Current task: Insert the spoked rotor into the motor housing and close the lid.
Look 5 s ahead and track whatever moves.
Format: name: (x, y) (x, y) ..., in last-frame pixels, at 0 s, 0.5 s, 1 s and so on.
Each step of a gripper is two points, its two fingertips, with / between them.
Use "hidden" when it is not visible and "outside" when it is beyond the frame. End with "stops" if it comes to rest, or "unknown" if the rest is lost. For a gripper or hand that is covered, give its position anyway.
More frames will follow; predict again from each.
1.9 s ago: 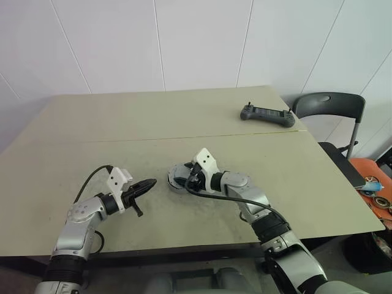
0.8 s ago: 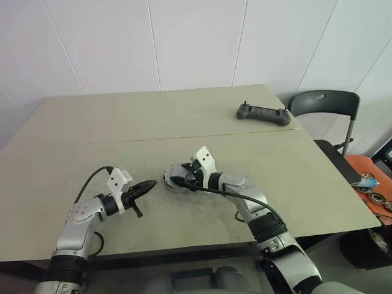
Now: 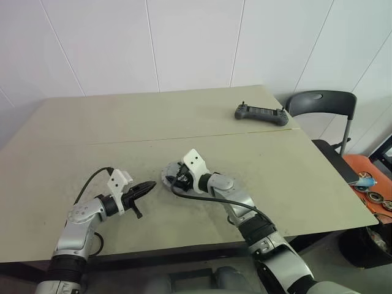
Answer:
right gripper: (165, 177)/(178, 163) (166, 178)/(178, 163) (168, 181)/(178, 165) (170, 182)/(179, 166) (172, 183)/(181, 167) (170, 184)/(179, 168) (168, 184)/(177, 167) (167, 185)/(175, 168) (166, 187)/(173, 169) (168, 185)/(176, 170) (169, 180)/(177, 165)

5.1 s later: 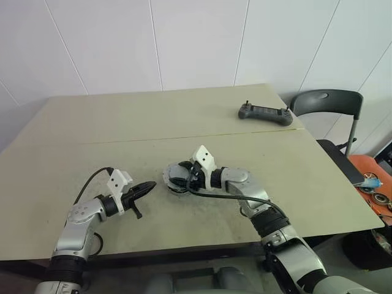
gray round lid: (178, 176) (181, 178) (181, 178) (181, 178) (184, 176) (186, 175) (182, 176) stops
left gripper: (154, 182)/(156, 183) (154, 183)/(156, 184) (154, 183)/(156, 184) (165, 177)/(167, 178) (186, 163)/(188, 165) (206, 150)/(208, 151) (198, 141)/(200, 142) (190, 148)/(192, 150) (188, 162)/(189, 164) (187, 166)/(188, 168) (184, 169)/(185, 171)
right gripper: (169, 179)/(178, 164) (173, 181)/(181, 165) (173, 182)/(181, 166) (173, 183)/(181, 167) (175, 180)/(184, 165) (177, 178)/(187, 164) (173, 178)/(183, 164) (172, 178)/(182, 164) (172, 179)/(183, 164) (173, 179)/(183, 165) (175, 181)/(189, 166)

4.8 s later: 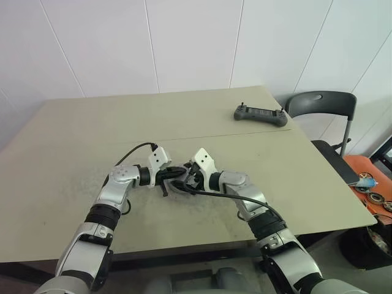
gray round lid: (182, 176) (182, 176) (181, 175) (181, 175) (181, 175) (180, 175) (178, 175) (176, 176) (175, 176) stops
gray round motor housing: (182, 180) (182, 180) (181, 179) (181, 179) (181, 179) (180, 180) (178, 180) (176, 180) (175, 180) stops
left gripper: (185, 169)/(186, 171) (183, 168)/(184, 170) (185, 172)/(186, 174) (189, 172)/(189, 173) (183, 169)/(184, 171) (181, 171)/(183, 173) (182, 171)/(183, 173) (182, 172)/(183, 174) (182, 172)/(183, 174) (177, 170)/(178, 172) (176, 169)/(177, 171)
right gripper: (170, 182)/(184, 165) (185, 179)/(199, 170) (187, 171)/(194, 172) (188, 171)/(190, 174) (188, 172)/(190, 175) (185, 173)/(188, 176) (183, 173)/(187, 178) (181, 173)/(186, 180) (179, 174)/(186, 181) (180, 172)/(184, 178) (181, 174)/(184, 178)

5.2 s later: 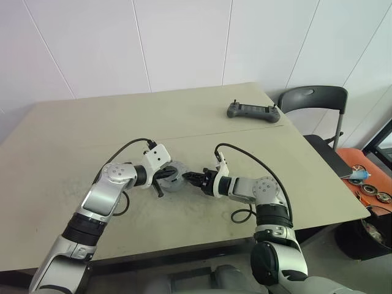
gray round lid: (173, 173) (170, 172) (183, 154) (185, 149) (183, 145) (178, 142) (175, 139) (173, 137) (167, 137) (117, 150) (95, 159)
gray round motor housing: (173, 178) (170, 176) (183, 157) (185, 153) (183, 149) (178, 146) (175, 142) (173, 141) (167, 140) (118, 153) (96, 162)
left gripper: (176, 168)/(178, 170) (140, 128)/(143, 129) (148, 139)/(149, 142) (168, 146)/(168, 150) (173, 145)/(173, 150) (183, 136)/(181, 146) (177, 131)/(175, 141) (173, 129)/(172, 140) (167, 128)/(166, 139) (115, 142)/(117, 153) (93, 148)/(97, 162)
right gripper: (182, 175)/(184, 178) (179, 174)/(182, 178) (192, 158)/(194, 162) (194, 154)/(195, 157) (191, 150)/(193, 154) (187, 148)/(189, 152) (185, 145)/(187, 150) (184, 144)/(186, 149) (183, 142)/(187, 151) stops

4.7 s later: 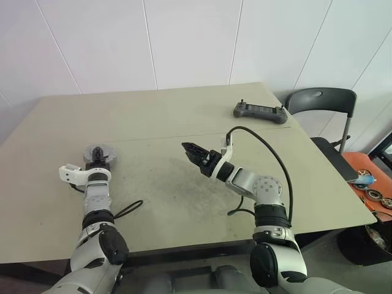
gray round lid: (100, 154) (91, 162) (84, 168) (77, 172) (84, 168) (89, 166) stops
gray round motor housing: (101, 157) (93, 165) (85, 171) (78, 175) (85, 171) (91, 169) stops
left gripper: (97, 147)/(100, 157) (90, 149)/(94, 165) (76, 156)/(83, 175) (52, 172)/(63, 192) (85, 155)/(102, 168) (142, 140)/(159, 146) (153, 148)/(170, 159) (159, 148)/(176, 162) (161, 148)/(178, 163) (162, 149)/(179, 164) (161, 151)/(178, 167)
right gripper: (182, 143)/(186, 153) (181, 144)/(185, 154) (181, 145)/(185, 155) (181, 146)/(185, 155) (188, 146)/(195, 150) (197, 143)/(209, 138) (198, 151)/(212, 144) (198, 150)/(215, 142) (199, 151)/(216, 142) stops

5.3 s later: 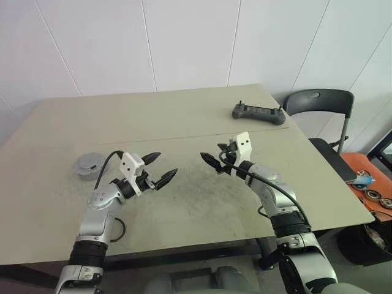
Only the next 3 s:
left gripper: (160, 153)/(178, 168) (160, 153)/(178, 169) (160, 154)/(177, 170) (159, 155)/(176, 171) (164, 154)/(181, 170) (169, 153)/(184, 170) (171, 153)/(186, 170)

